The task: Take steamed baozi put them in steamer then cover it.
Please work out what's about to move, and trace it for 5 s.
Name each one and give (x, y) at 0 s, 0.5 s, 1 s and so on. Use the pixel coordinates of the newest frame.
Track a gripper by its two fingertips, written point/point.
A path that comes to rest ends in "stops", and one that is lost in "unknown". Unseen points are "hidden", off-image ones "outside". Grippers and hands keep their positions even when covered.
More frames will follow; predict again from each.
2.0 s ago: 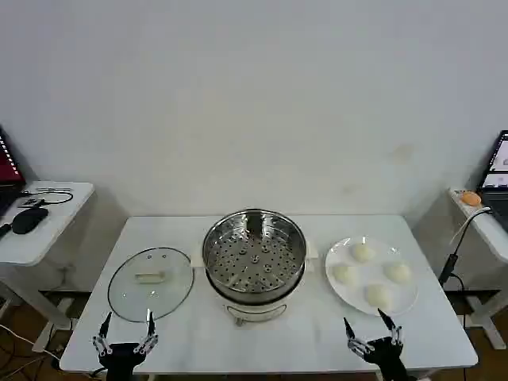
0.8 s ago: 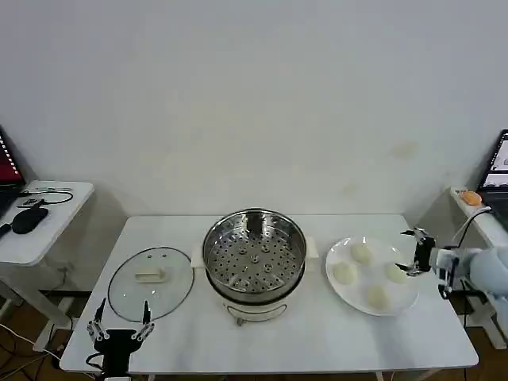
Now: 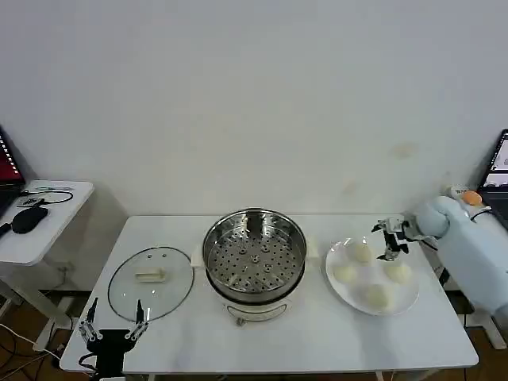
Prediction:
white steamed bun: (362, 252) (362, 252) (361, 252) (363, 249) (343, 241) (307, 230) (271, 220) (253, 223) (251, 231) stops
robot's left gripper: (104, 294)/(141, 296) (103, 295)/(140, 296) (103, 298)/(139, 299) (102, 298)/(139, 299) (106, 297)/(142, 298) (98, 293)/(135, 294) (93, 289)/(131, 290) (89, 290)/(127, 290) (90, 291)/(128, 291) (92, 292)/(130, 292) (100, 290)/(138, 292)
robot's right gripper: (369, 258)/(365, 236) (362, 261)/(356, 240) (361, 262)/(357, 244) (365, 257)/(361, 242) (363, 229)/(357, 213) (318, 206)/(307, 190) (265, 223)/(249, 213) (258, 233)/(241, 229) (260, 238)/(243, 235) (266, 236)/(242, 233) (288, 214)/(266, 200)

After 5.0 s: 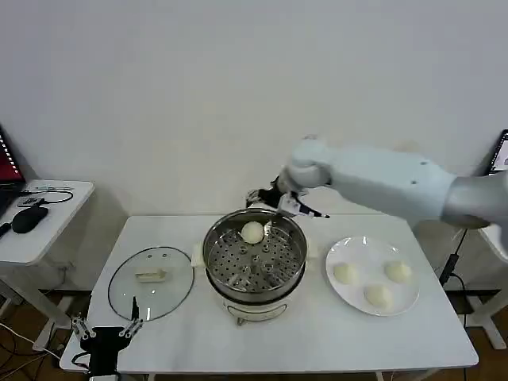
white steamed bun: (344, 273) (344, 273) (344, 273) (344, 273) (344, 273) (344, 273) (348, 264) (348, 230) (293, 210) (245, 231) (229, 248)
robot's left gripper: (100, 290)/(138, 292) (114, 289)/(149, 293) (115, 289)/(150, 295) (108, 292)/(143, 297) (105, 295)/(141, 299) (105, 295)/(140, 299) (104, 295)/(140, 299) (105, 291)/(141, 296) (101, 290)/(137, 294) (99, 287)/(136, 290) (97, 288)/(134, 290)
robot's right gripper: (288, 214)/(266, 200) (350, 239)/(336, 215) (366, 276)/(356, 251) (357, 287)/(348, 263) (348, 288)/(340, 266) (345, 283)/(340, 269) (351, 270)/(346, 257) (337, 228)/(332, 213) (275, 225)/(271, 209) (239, 248)/(235, 232) (228, 260)/(224, 245)

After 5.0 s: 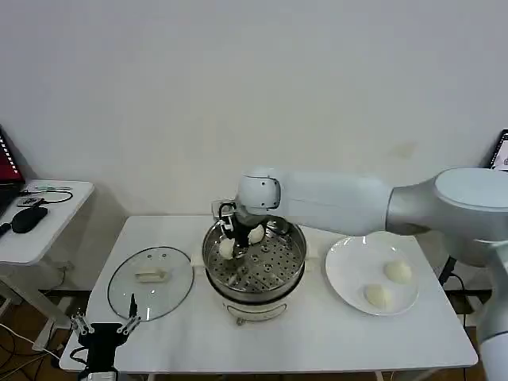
white steamed bun: (379, 296) (379, 296) (379, 296) (379, 296) (379, 296) (379, 296) (379, 296) (379, 295) (379, 291) (370, 254) (324, 214)
robot's left gripper: (97, 288)/(134, 290) (97, 288)/(134, 290) (104, 286)/(140, 288) (113, 285)/(149, 289) (119, 290)/(154, 296) (117, 296)/(151, 301) (113, 297)/(148, 302) (112, 297)/(146, 302) (111, 297)/(146, 302) (112, 295)/(146, 300) (106, 292)/(142, 295)
robot's right gripper: (228, 260)/(224, 245) (231, 265)/(224, 241) (248, 249)/(241, 223) (327, 248)/(318, 222) (384, 291)/(373, 264) (392, 311)/(382, 285) (387, 310)/(379, 284) (377, 306)/(371, 287) (377, 300)/(372, 285) (368, 252)/(364, 236) (310, 222)/(304, 205)

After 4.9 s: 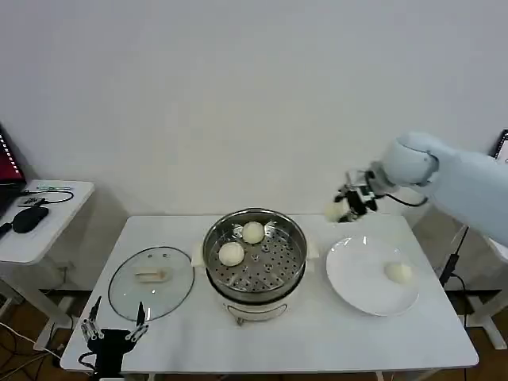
white steamed bun: (337, 211) (275, 225) (254, 258) (253, 271) (253, 275) stops
robot's left gripper: (107, 293)/(143, 297) (100, 293)/(137, 296) (97, 297)/(134, 299) (96, 298)/(133, 299) (97, 298)/(134, 300) (100, 298)/(136, 300) (105, 288)/(141, 291) (114, 280)/(149, 285) (111, 286)/(146, 290) (107, 290)/(143, 293) (105, 293)/(140, 296)
robot's right gripper: (322, 222)/(317, 205) (272, 246)/(262, 229) (259, 275)/(245, 262) (261, 285)/(244, 273) (265, 289)/(241, 274) (270, 270)/(248, 253) (316, 230)/(302, 206) (389, 256)/(382, 230) (408, 276)/(404, 252) (402, 281)/(399, 258) (396, 283)/(393, 260)

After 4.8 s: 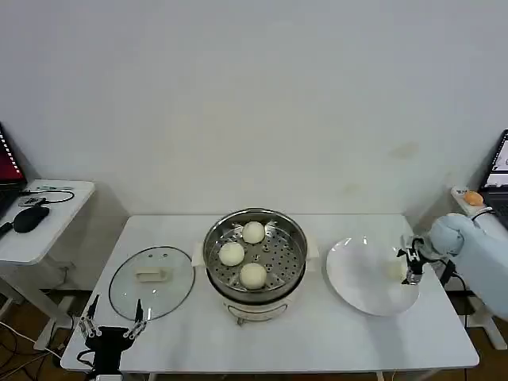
white steamed bun: (398, 271) (399, 270) (396, 256) (387, 223) (325, 202) (281, 225) (275, 245) (278, 251) (281, 254) stops
robot's left gripper: (106, 291)/(141, 295) (104, 292)/(139, 296) (104, 292)/(139, 296) (109, 287)/(144, 290) (107, 281)/(143, 285) (105, 281)/(141, 284) (103, 280)/(140, 283) (104, 280)/(141, 283) (104, 279)/(140, 282) (106, 276)/(142, 280) (109, 276)/(144, 279)
robot's right gripper: (397, 282)/(395, 260) (395, 282)/(393, 264) (399, 273)/(397, 255) (379, 229)/(376, 210) (315, 219)/(310, 198) (277, 241)/(275, 219) (273, 260)/(271, 240) (276, 264)/(273, 244) (277, 265)/(273, 240) (270, 251)/(269, 224) (262, 204)/(276, 179)

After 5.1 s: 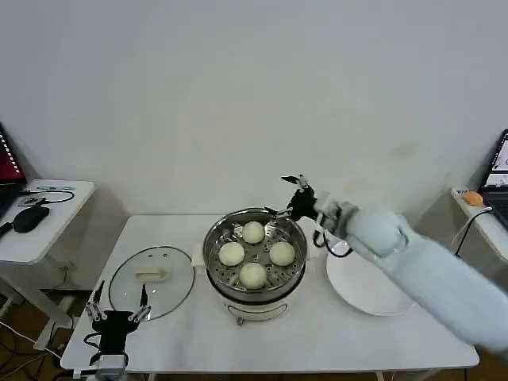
glass lid with cream handle: (151, 284) (151, 284) (151, 284) (151, 284) (151, 284) (150, 284) (139, 270) (125, 250) (150, 237) (195, 236) (226, 239)
robot's left gripper: (111, 277)/(145, 280) (129, 274)/(156, 287) (142, 268)/(155, 284) (147, 261)/(154, 278) (152, 260)/(152, 260) (152, 260)/(152, 260) (146, 251)/(146, 251) (125, 224)/(125, 224) (146, 209)/(146, 209) (198, 205)/(198, 205) (232, 208)/(232, 208)
robot's right gripper: (263, 200)/(279, 176) (346, 218)/(374, 207) (414, 263)/(449, 260) (437, 279)/(473, 278) (439, 287)/(476, 287) (440, 289)/(477, 288) (434, 285)/(470, 284) (421, 287)/(456, 284) (402, 291)/(435, 287) (384, 296)/(416, 291) (375, 301)/(405, 295)

